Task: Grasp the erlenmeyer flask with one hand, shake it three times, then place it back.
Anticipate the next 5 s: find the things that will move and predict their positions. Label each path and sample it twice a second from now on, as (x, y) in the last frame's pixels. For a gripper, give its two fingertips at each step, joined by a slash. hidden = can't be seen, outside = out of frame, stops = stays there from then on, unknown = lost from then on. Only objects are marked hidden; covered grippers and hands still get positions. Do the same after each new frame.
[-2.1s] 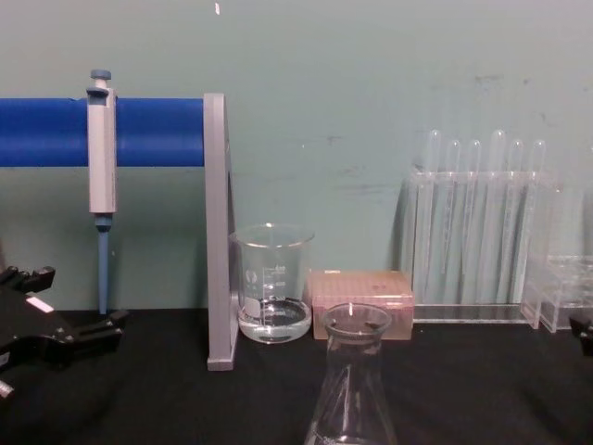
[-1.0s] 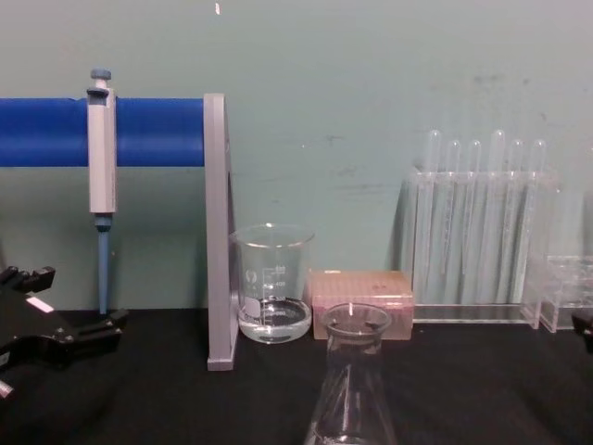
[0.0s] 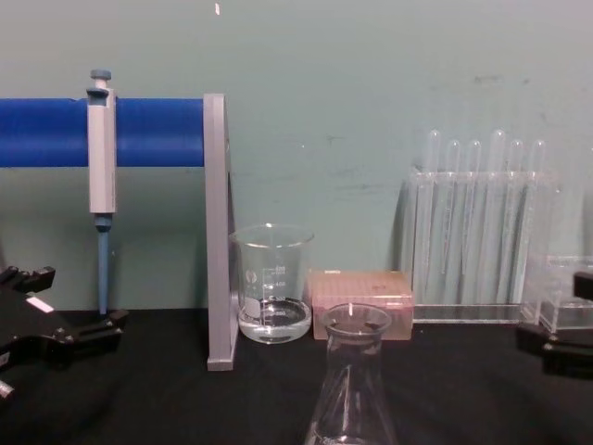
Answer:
robot's right gripper: (520, 331)/(576, 282) (466, 341)/(513, 284) (412, 354)/(453, 297) (380, 366)/(416, 310) (348, 366)/(383, 312) (332, 360)/(366, 308) (325, 366)/(357, 313) (325, 367)/(357, 314) (326, 366)/(358, 313) (329, 355)/(350, 321) (334, 350)/(348, 326)

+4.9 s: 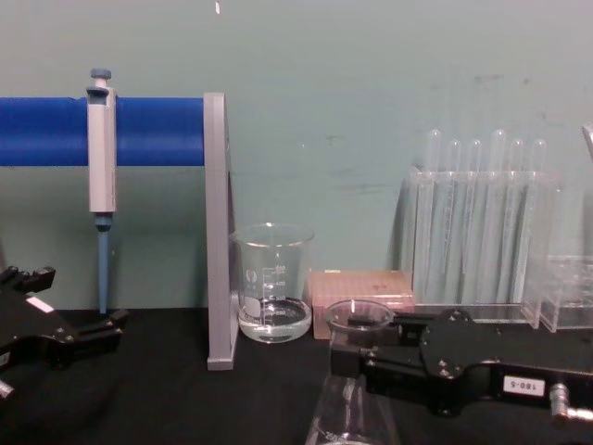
glass erlenmeyer flask: (354, 388) (354, 388) (357, 363) (376, 297) (382, 261) (371, 264) (322, 282) (283, 299) (398, 258) (528, 230) (481, 242)
robot's right gripper: (334, 350)/(348, 326) (334, 350)/(348, 326) (338, 319)/(353, 296) (369, 197)/(388, 182) (412, 155)/(435, 145) (407, 161)/(431, 150) (306, 185)/(329, 168) (257, 203)/(281, 184) (410, 160)/(434, 147) (551, 142)/(578, 132) (484, 153)/(510, 142)

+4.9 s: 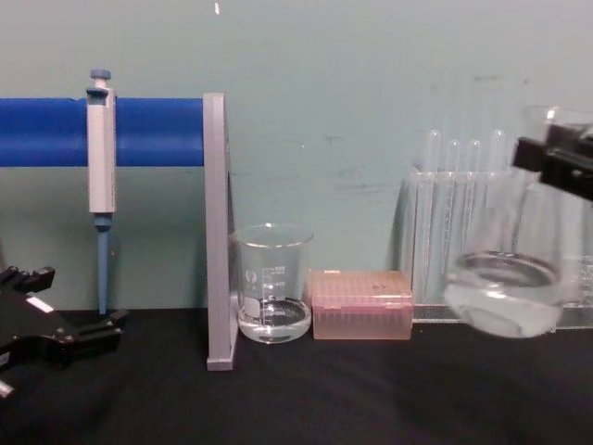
glass erlenmeyer flask: (519, 235) (330, 270) (253, 288) (356, 241) (485, 222) (555, 218) (453, 225) (360, 253) (335, 274) (335, 297) (344, 333)
robot's right gripper: (519, 149)/(546, 138) (313, 172)/(337, 157) (226, 184)/(251, 166) (351, 142)/(374, 129) (529, 124)/(555, 114) (571, 125)/outside (455, 134)/(478, 124) (346, 160)/(368, 149) (330, 174)/(352, 162) (328, 201)/(349, 188) (330, 255)/(350, 240)

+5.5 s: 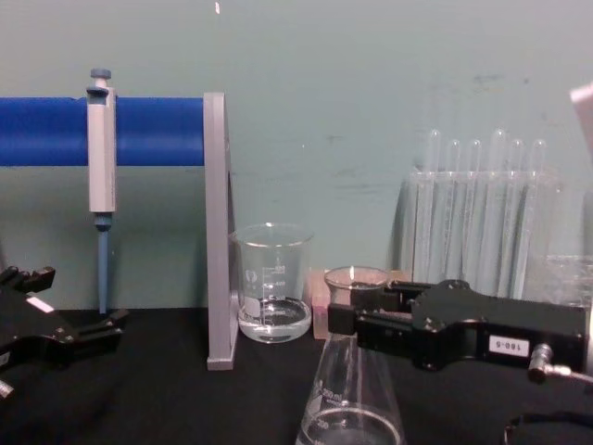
glass erlenmeyer flask: (353, 371) (353, 374) (354, 376) (354, 379) (354, 379) (349, 383) stops
robot's right gripper: (332, 309)/(352, 292) (335, 324)/(354, 306) (333, 326)/(352, 307) (333, 325)/(352, 307) (332, 325)/(352, 306) (323, 335)/(362, 298) (322, 337)/(364, 297) (323, 340)/(364, 300) (360, 336)/(400, 297) (433, 318)/(476, 284) (446, 281)/(501, 252)

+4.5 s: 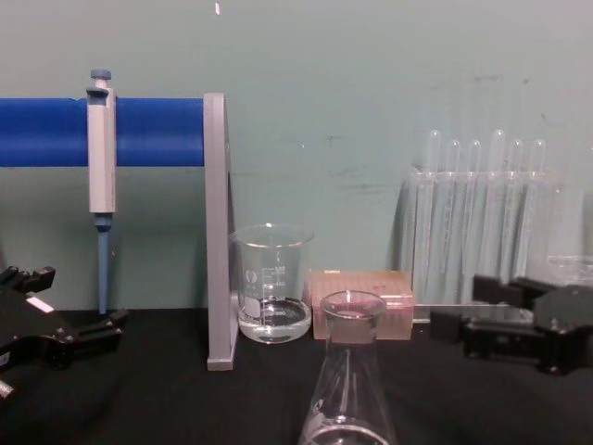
robot's right gripper: (433, 318)/(476, 284) (446, 281)/(501, 252) (458, 283)/(521, 261) (472, 307)/(538, 290) (475, 316)/(542, 298) stops

